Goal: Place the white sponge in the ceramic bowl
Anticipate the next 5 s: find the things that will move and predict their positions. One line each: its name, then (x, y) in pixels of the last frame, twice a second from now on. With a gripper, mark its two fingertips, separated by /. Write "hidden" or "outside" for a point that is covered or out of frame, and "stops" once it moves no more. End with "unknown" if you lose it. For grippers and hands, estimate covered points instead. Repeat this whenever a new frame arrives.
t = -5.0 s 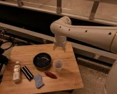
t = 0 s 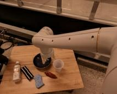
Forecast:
robot's right gripper: (44, 63)/(55, 58) (43, 64)/(55, 59) (36, 64)/(48, 59) (30, 71)/(42, 65) (31, 71)/(43, 65) (32, 74)/(43, 69) (32, 78)/(44, 74) (33, 79)/(44, 74) (33, 79)/(44, 74) (32, 78)/(43, 73) (33, 77)/(43, 73)

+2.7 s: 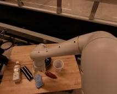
robot's right gripper: (33, 76)/(44, 71) (33, 78)/(44, 74) (33, 79)/(44, 75) (32, 78)/(43, 73) (33, 78)/(43, 73) (33, 78)/(43, 73) (33, 79)/(42, 75) (35, 78)/(41, 76) (36, 76)/(38, 75) (34, 75)/(40, 73) (28, 76)/(41, 70)

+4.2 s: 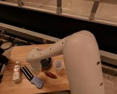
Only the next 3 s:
robot's right gripper: (36, 75)/(38, 74) (32, 75)/(41, 71) (27, 78)/(40, 71) (25, 82)/(37, 73) (26, 81)/(39, 73) (27, 87)/(39, 77) (29, 89)/(40, 79)

